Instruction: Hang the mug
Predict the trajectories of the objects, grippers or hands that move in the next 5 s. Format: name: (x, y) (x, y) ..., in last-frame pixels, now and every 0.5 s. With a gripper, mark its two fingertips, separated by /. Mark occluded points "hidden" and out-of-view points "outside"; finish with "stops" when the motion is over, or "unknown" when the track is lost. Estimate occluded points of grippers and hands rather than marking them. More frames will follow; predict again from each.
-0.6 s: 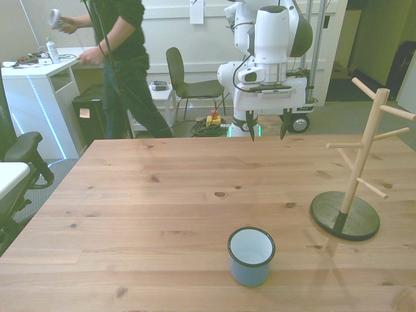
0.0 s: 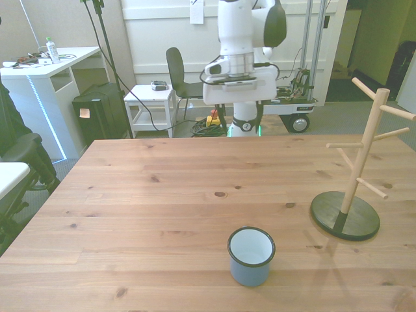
blue enamel mug: (251, 256) (251, 256) (251, 256) (251, 256) (251, 256) (251, 256) (251, 256) (251, 256) (252, 255) (258, 248) (265, 241)
robot gripper: (226, 133)/(255, 131) (202, 161)/(237, 159) (178, 189)/(219, 187) (163, 215)/(208, 212) (180, 232)/(225, 228) (197, 250)/(241, 244) (205, 260)/(249, 253) (206, 262)/(248, 257) (216, 261)/(243, 257) (229, 250)/(247, 247) (241, 239)/(250, 236)

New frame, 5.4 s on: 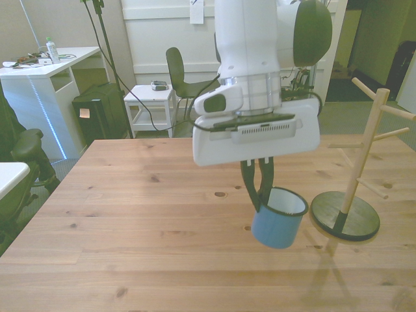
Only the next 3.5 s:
blue enamel mug: (279, 218) (337, 174) (335, 168) (344, 163) (354, 159) (362, 160) (354, 159) (332, 157)
robot gripper: (258, 213)/(264, 210) (317, 166)/(322, 164) (316, 161)/(321, 159) (326, 155)/(331, 153) (336, 151)/(341, 149) (344, 153)/(348, 150) (337, 157)/(342, 155) (318, 157)/(336, 153)

